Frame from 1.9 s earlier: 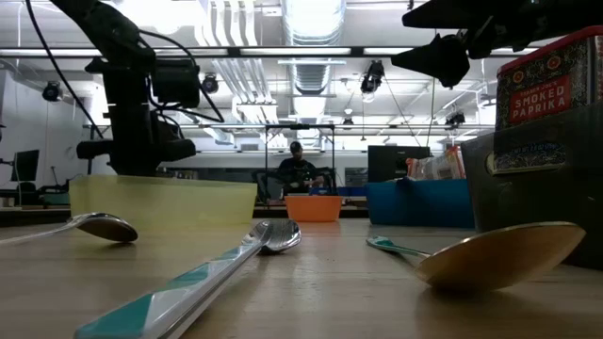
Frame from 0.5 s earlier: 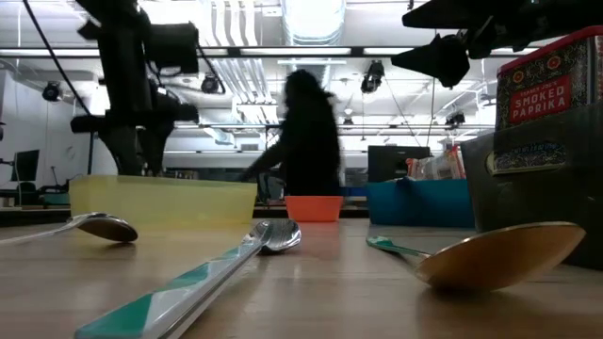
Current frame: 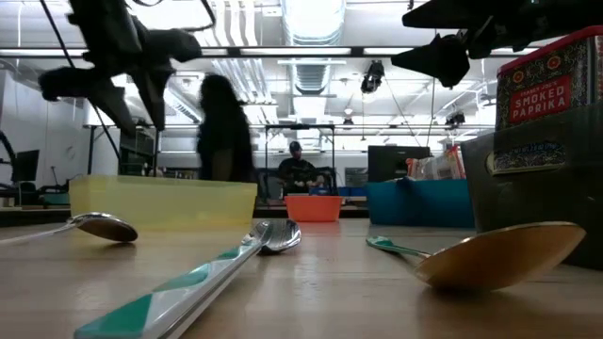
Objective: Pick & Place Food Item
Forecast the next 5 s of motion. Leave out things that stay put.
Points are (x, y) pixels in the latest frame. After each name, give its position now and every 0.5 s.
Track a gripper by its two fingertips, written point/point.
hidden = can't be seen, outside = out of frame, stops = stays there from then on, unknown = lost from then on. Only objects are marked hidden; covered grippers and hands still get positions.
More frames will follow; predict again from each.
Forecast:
pink-handled spoon: (68, 230) (68, 230) (68, 230) (68, 230) (66, 231) (65, 233) (65, 205) (67, 158) (94, 124) (132, 128) (139, 164)
robot's left gripper: (137, 139)/(163, 131) (60, 170)/(98, 160) (51, 203)/(100, 195) (39, 240)/(97, 233) (63, 252)/(100, 246) (80, 249)/(83, 249) (78, 244)/(79, 244) (99, 180)/(99, 180) (157, 100)/(157, 100) (156, 107)/(156, 107) (173, 142)/(173, 142)

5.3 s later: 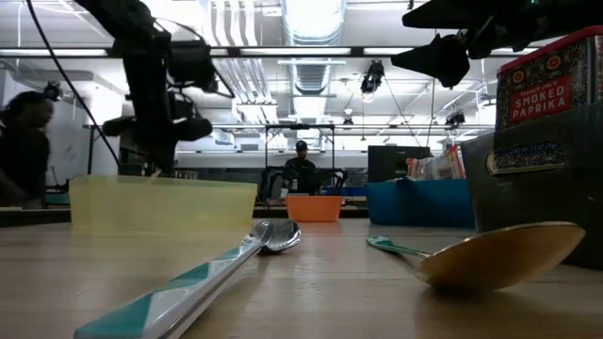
silver fork with teal and white handle: (205, 274) (205, 274) (205, 274) (205, 274) (205, 274) (205, 274) (205, 274) (205, 274) (187, 276) (153, 270) (158, 216)
robot's left gripper: (167, 172)/(167, 172) (159, 182)/(169, 183) (156, 182)/(178, 182) (154, 170)/(174, 167) (153, 158)/(188, 148) (192, 149)/(240, 135) (218, 221)/(287, 205) (195, 256)/(272, 244) (191, 259)/(255, 251) (213, 258)/(228, 256) (224, 257)/(228, 256)

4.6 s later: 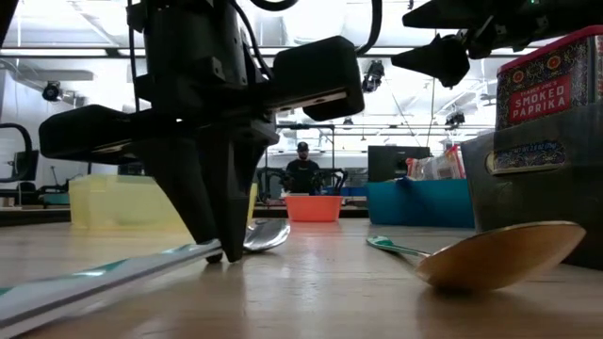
silver fork with teal and white handle: (146, 268) (161, 203) (177, 137) (187, 91) (193, 88) (189, 123) (181, 169) hidden hidden hidden hidden
robot's left gripper: (219, 258)/(228, 256) (224, 252)/(227, 251) (233, 136)/(235, 135) (209, 81)/(211, 81) (212, 80)/(213, 81) (191, 123)/(191, 124) (180, 170)/(181, 171) (172, 188)/(175, 190) (168, 184)/(179, 194) (177, 155)/(193, 157) (213, 105)/(232, 93)

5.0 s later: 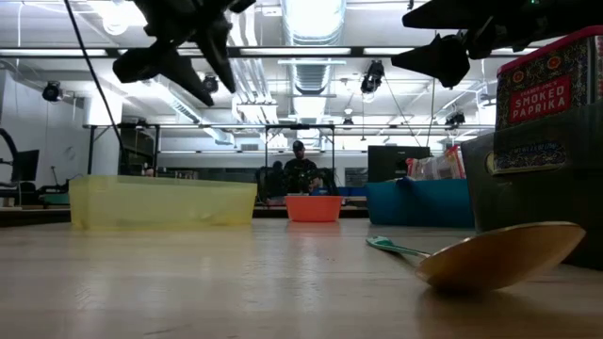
gold spoon with green handle: (479, 256) (479, 256) (479, 256) (479, 256) (395, 254) (225, 246) (149, 241) (149, 241) (149, 241) (144, 242) (154, 224)
robot's left gripper: (213, 105)/(232, 93) (255, 118)/(284, 99) (318, 138)/(362, 113) (414, 199)/(473, 169) (434, 255)/(501, 227) (211, 248)/(260, 249) (176, 170)/(201, 173) (153, 196)/(159, 207) (139, 236)/(140, 252) (148, 249)/(148, 255) (149, 250)/(150, 250)

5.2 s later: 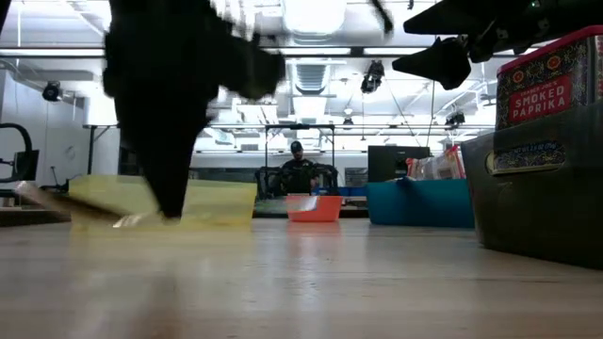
gold spoon with green handle: (162, 212) (201, 100) (209, 89) (209, 89) (185, 126) (173, 160) (167, 184) hidden hidden hidden hidden
robot's left gripper: (165, 221)/(165, 221) (217, 105)/(217, 105) (218, 80)/(218, 80) (214, 88)/(214, 88) (182, 131)/(182, 132) (176, 163)/(176, 163) (158, 195)/(159, 196) (160, 196)/(163, 200) (161, 180)/(168, 186) (204, 163)/(212, 164) (260, 123)/(268, 121)

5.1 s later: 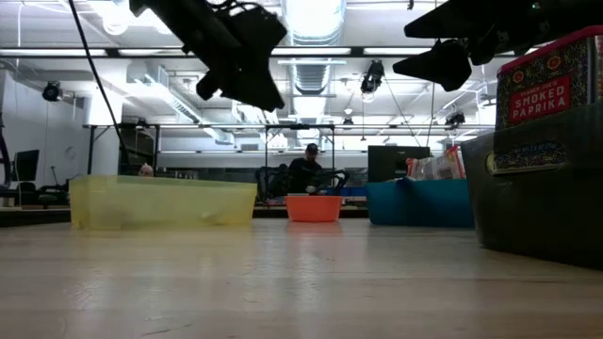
robot's left gripper: (271, 113)/(279, 110) (252, 86)/(257, 81) (192, 81)/(193, 77) (177, 70)/(177, 67) (146, 57)/(143, 54) (141, 83)/(141, 80) (125, 69)/(120, 64) (88, 20)/(71, 14) (147, 72)/(140, 70) (163, 101)/(158, 95) (163, 102)/(158, 94)
robot's right gripper: (403, 36)/(392, 70) (403, 36)/(392, 69) (403, 36)/(392, 70) (403, 36)/(392, 70) (403, 36)/(392, 70) (403, 36)/(392, 70) (403, 36)/(392, 70) (403, 36)/(392, 70) (403, 36)/(392, 70) (403, 36)/(392, 70) (396, 12)/(385, 41)

